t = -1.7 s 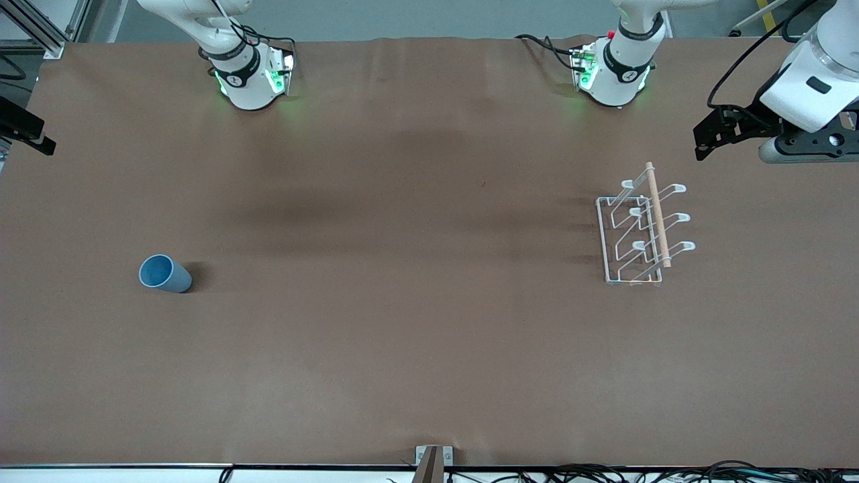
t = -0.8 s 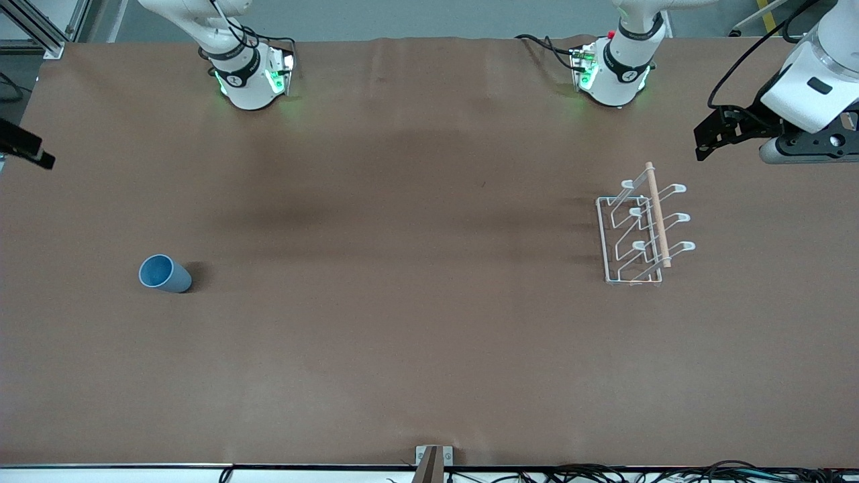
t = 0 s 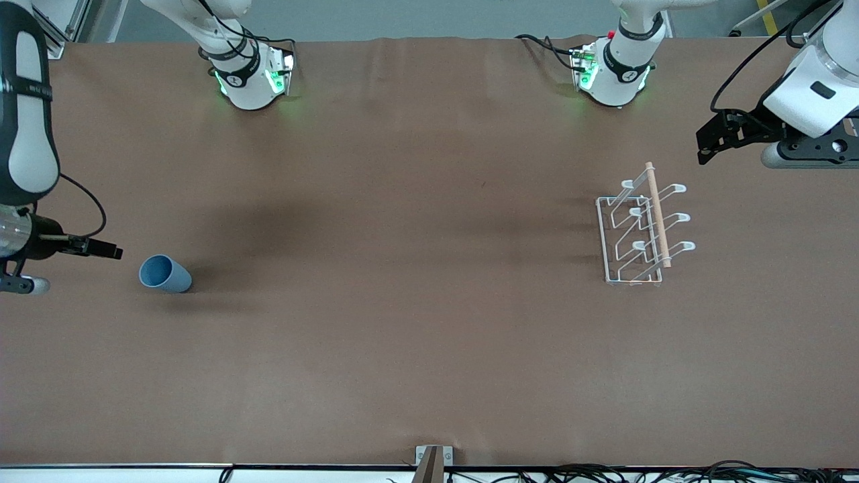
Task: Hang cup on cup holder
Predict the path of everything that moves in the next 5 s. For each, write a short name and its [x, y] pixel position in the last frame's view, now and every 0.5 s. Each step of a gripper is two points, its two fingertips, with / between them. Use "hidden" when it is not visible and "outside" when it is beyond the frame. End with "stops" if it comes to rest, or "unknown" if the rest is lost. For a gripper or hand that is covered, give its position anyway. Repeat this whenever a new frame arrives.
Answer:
blue cup: [165, 274] [165, 274] [165, 274] [165, 274] [166, 266] [191, 246] [227, 219] [292, 181] [361, 163] [365, 176] [373, 177]
robot's left gripper: [702, 160]/[761, 160] [702, 160]/[761, 161] [706, 162]/[765, 163] [707, 163]/[766, 163] [708, 163]/[766, 163] [704, 163]/[763, 163] [678, 161]/[736, 165] [622, 156]/[678, 167] [547, 130]/[598, 151] [487, 91]/[530, 126] [426, 111]/[462, 154]
robot's right gripper: [77, 248]/[117, 253] [104, 261]/[140, 267] [123, 266]/[152, 271] [143, 266]/[161, 268] [151, 263]/[153, 263] [169, 239]/[171, 239] [217, 224]/[217, 223] [291, 188]/[291, 186] [354, 170]/[355, 169] [357, 183]/[357, 182] [364, 189]/[364, 188]

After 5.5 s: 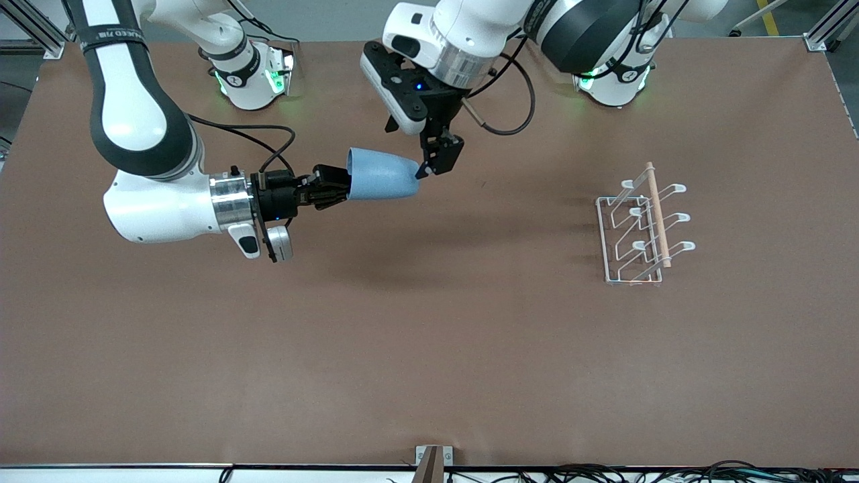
blue cup: [383, 176] [384, 173] [386, 171] [389, 171] [414, 184] [487, 206] [578, 226] [636, 235] [656, 229] [651, 220] [648, 228]
robot's left gripper: [390, 132]/[419, 175] [390, 145]/[413, 188] [386, 155]/[404, 196] [386, 163]/[399, 197] [404, 175]/[417, 208] [492, 197]/[502, 228] [601, 214]/[608, 249] [647, 218]/[649, 253] [683, 214]/[695, 247] [667, 205]/[679, 234] [671, 217]/[681, 246]
robot's right gripper: [374, 181]/[375, 180] [380, 175]/[380, 173] [383, 172]/[383, 170] [381, 177]/[382, 174] [368, 188]/[374, 172] [289, 225]/[309, 202] [148, 238]/[183, 221] [62, 228]/[115, 215] [19, 190]/[78, 187] outside/[52, 164] outside/[52, 158]

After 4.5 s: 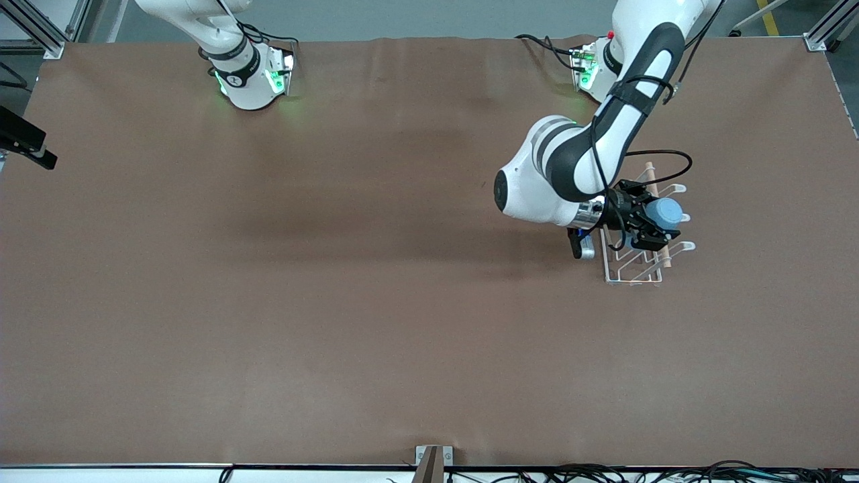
blue cup: [651, 220] [648, 229] [646, 237] [638, 245] [628, 253] stops
robot's left gripper: [667, 206]/[679, 234] [671, 217]/[681, 246] [664, 221]/[673, 249] [656, 225]/[666, 256] [647, 224]/[662, 258] [605, 210]/[643, 236] [590, 197]/[642, 208] [661, 190]/[723, 193] [669, 181]/[730, 184] [701, 162]/[759, 159] [695, 149]/[753, 148]
robot's right gripper: outside/[52, 164] outside/[51, 158] outside/[30, 167] [8, 153]/[68, 152] outside/[54, 152] stops

